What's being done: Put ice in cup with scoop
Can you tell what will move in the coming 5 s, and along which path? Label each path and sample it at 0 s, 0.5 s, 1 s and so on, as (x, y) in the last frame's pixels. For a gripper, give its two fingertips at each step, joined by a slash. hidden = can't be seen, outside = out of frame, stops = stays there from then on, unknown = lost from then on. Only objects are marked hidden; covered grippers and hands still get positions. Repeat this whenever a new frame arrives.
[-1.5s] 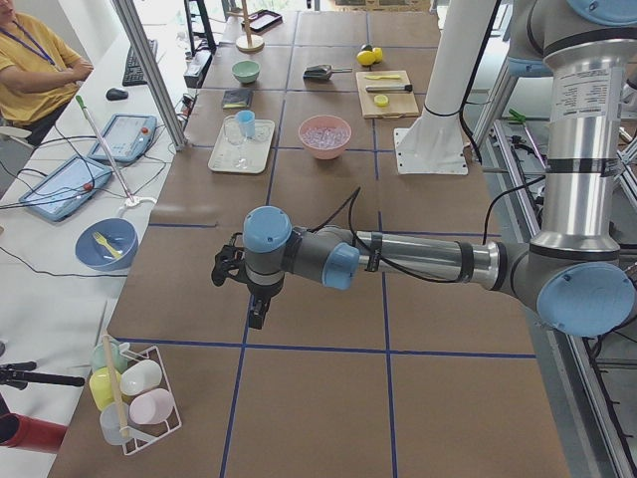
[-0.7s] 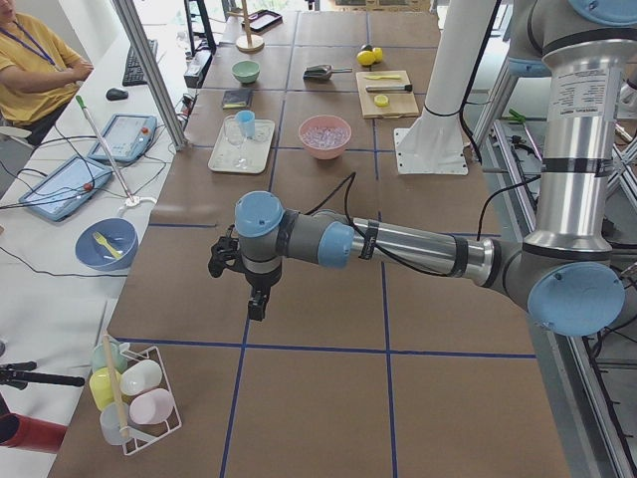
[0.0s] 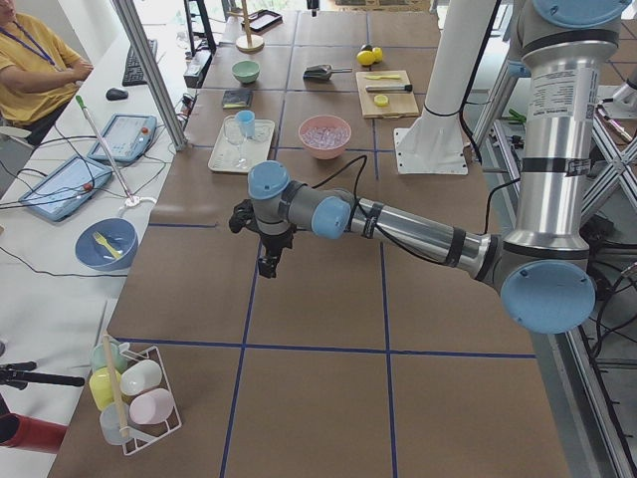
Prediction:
metal scoop: (321, 73) (321, 73) (321, 73) (321, 73) (321, 73) (321, 73) (321, 73) (321, 74) (322, 76) (324, 77) (328, 89)
robot's left gripper: (272, 275)/(288, 249) (292, 202)/(313, 187) (310, 170)/(332, 161) (306, 168)/(329, 162) (303, 169)/(326, 164) stops
robot's right gripper: (317, 17)/(313, 10) (322, 24)/(317, 19) (324, 35)/(320, 31) (326, 45)/(324, 41) (336, 61)/(335, 55) (344, 71)/(344, 62) (347, 77)/(346, 67) (345, 78)/(345, 74) (344, 75)/(344, 73) (353, 78)/(351, 76) (356, 88)/(353, 85)

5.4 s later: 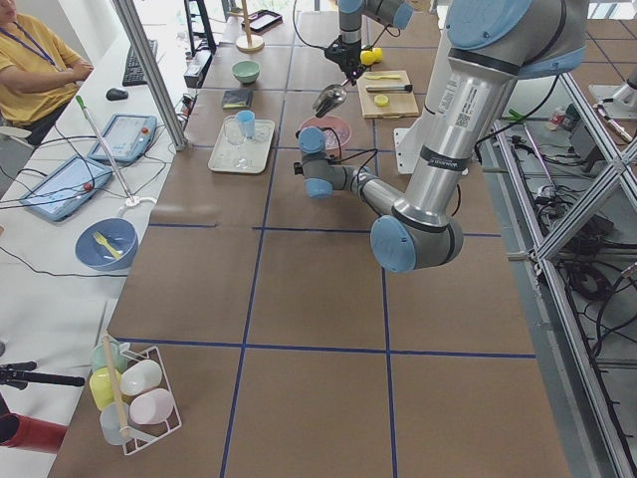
metal scoop: (330, 99) (330, 102) (329, 105) (328, 108) (327, 111) (328, 116) (329, 121) (329, 124) stops
robot's right gripper: (356, 86)/(352, 84) (350, 81)/(345, 79) (341, 73)/(336, 72) (338, 71)/(333, 70) (340, 77)/(335, 76) (340, 87)/(335, 86) (340, 96)/(335, 95) (341, 103)/(336, 102) (341, 107)/(336, 106) (339, 111)/(334, 110) (339, 115)/(334, 114)

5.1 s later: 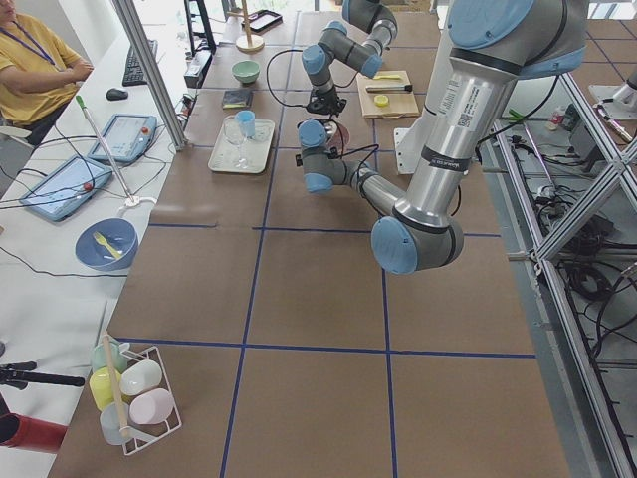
metal scoop: (327, 128) (326, 127) (325, 125) (323, 122) (318, 115) (311, 106) (285, 98) (259, 91) (256, 88) stops
robot's right gripper: (339, 116)/(335, 115) (341, 116)/(336, 115) (340, 113)/(336, 113) (341, 109)/(337, 109) (342, 105)/(338, 105) (333, 95)/(329, 94) (305, 84)/(302, 83) (287, 78)/(284, 76) (285, 70)/(282, 68) (284, 64)/(281, 62) (282, 59)/(278, 58)

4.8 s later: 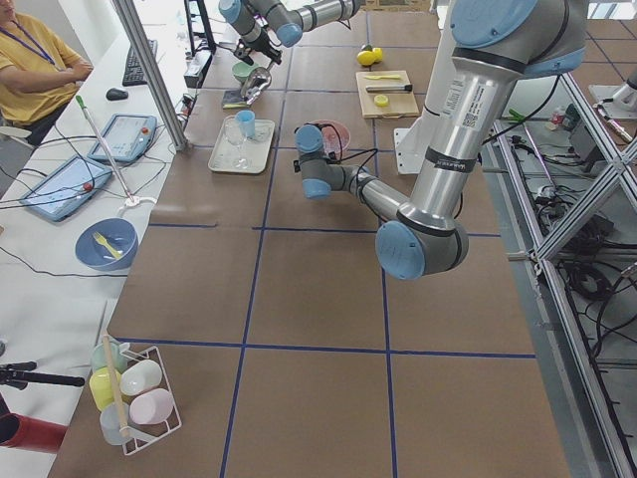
metal scoop: (256, 84) (259, 82) (263, 80) (267, 79) (283, 63) (293, 57) (303, 52) (306, 59) (310, 63) (313, 67) (314, 69)
robot's left gripper: (305, 170)/(328, 166) (306, 173)/(329, 168) (306, 173)/(329, 168) (306, 173)/(329, 168) (305, 173)/(328, 168) (303, 174)/(326, 169) (293, 186)/(317, 180) (271, 224)/(295, 216) (259, 257)/(284, 247) (262, 305)/(284, 286) (268, 324)/(283, 295)
robot's right gripper: (283, 62)/(279, 60) (279, 56)/(275, 54) (279, 51)/(274, 49) (288, 53)/(284, 52) (312, 51)/(309, 48) (328, 53)/(327, 50) (332, 56)/(332, 54) (333, 64)/(333, 62) (338, 68)/(337, 65) (339, 70)/(339, 68) (338, 71)/(337, 62)

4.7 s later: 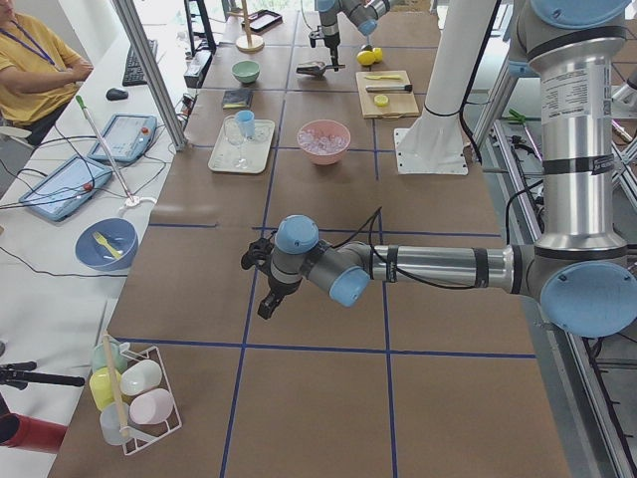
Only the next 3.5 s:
robot's left gripper: (267, 314)/(287, 290) (268, 328)/(281, 297) (275, 337)/(282, 303) (284, 332)/(286, 297) (276, 329)/(280, 294) (271, 325)/(277, 291) (263, 330)/(272, 296) (261, 336)/(271, 302)
robot's right gripper: (339, 71)/(339, 67) (335, 67)/(334, 57) (321, 39)/(322, 30) (319, 9)/outside (322, 3)/outside (323, 0)/outside (323, 4)/outside (324, 6)/outside

